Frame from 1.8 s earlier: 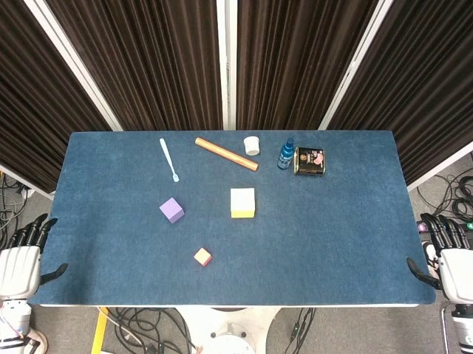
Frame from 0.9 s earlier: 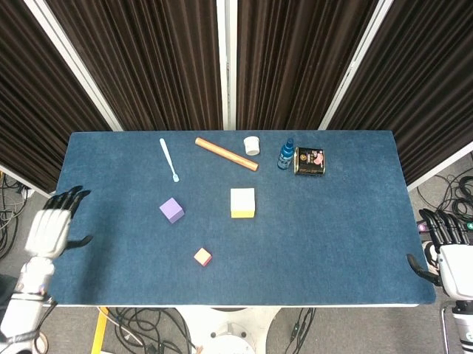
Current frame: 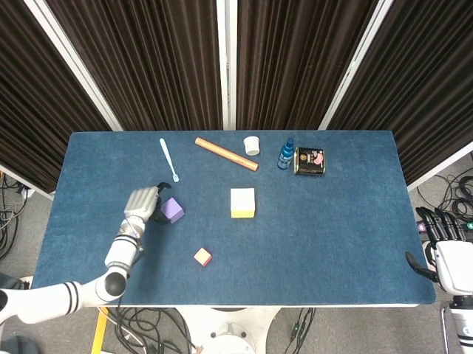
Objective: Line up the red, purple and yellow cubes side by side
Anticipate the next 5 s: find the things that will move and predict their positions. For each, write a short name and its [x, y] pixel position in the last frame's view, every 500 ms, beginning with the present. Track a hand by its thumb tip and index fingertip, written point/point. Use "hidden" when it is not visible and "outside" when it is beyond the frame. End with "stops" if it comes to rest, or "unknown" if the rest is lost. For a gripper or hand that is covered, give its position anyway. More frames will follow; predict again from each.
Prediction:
purple cube: [172, 210] [173, 209] [172, 209] [174, 208] [188, 208] [207, 207] [215, 205] [218, 206] [218, 206] [221, 206] [226, 207]
left robot hand: [167, 222]/[171, 187] [176, 223]/[180, 189] [170, 223]/[172, 194] [169, 222]/[170, 197] [182, 221]/[186, 197] [199, 218]/[207, 194] [206, 215]/[215, 192] [207, 215]/[220, 188] [203, 212]/[221, 176] [209, 209]/[226, 173] [212, 210]/[231, 173]
right robot hand: [406, 252]/[416, 208] [409, 253]/[418, 209] [410, 253]/[420, 209] [411, 254]/[422, 210] [414, 255]/[425, 211] [418, 257]/[431, 213] [420, 257]/[434, 213] [422, 257]/[435, 213] [422, 256]/[436, 212] [424, 256]/[439, 212] [426, 256]/[441, 212]

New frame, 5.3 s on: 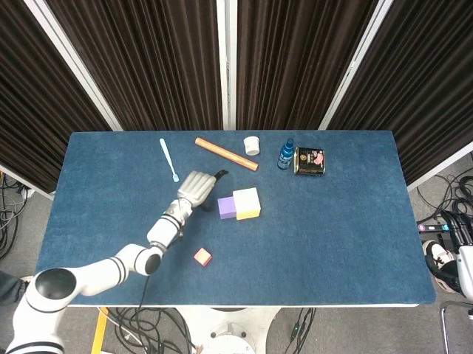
red cube: [202, 257] [202, 257] [202, 257] [203, 257] [202, 247] [201, 224] [204, 213] [205, 211] stops
left robot hand: [208, 210]/[228, 173] [195, 237]/[211, 208] [191, 266]/[207, 244] [196, 269]/[213, 250] [195, 258]/[209, 241] [196, 236]/[206, 217] [200, 224]/[210, 207] [201, 223]/[211, 205] [195, 219]/[207, 193] [189, 213]/[202, 178] [197, 215]/[208, 179]
right robot hand: [426, 256]/[441, 212] [417, 254]/[429, 210] [414, 255]/[426, 211] [416, 256]/[429, 212] [417, 257]/[429, 212] [418, 257]/[431, 213] [422, 258]/[436, 214] stops

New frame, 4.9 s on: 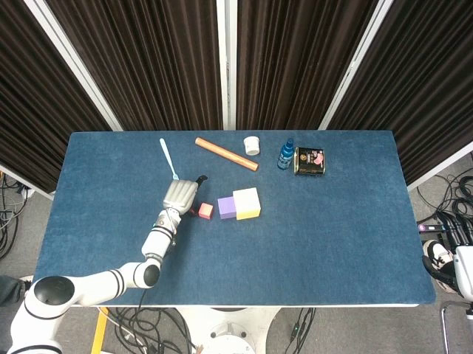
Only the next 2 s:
red cube: [206, 211] [211, 211] [212, 211] [217, 210] [217, 210]
left robot hand: [196, 215]/[207, 178] [202, 215]/[214, 179] [204, 215]/[216, 178] [204, 214]/[217, 177] [187, 208]/[196, 169]

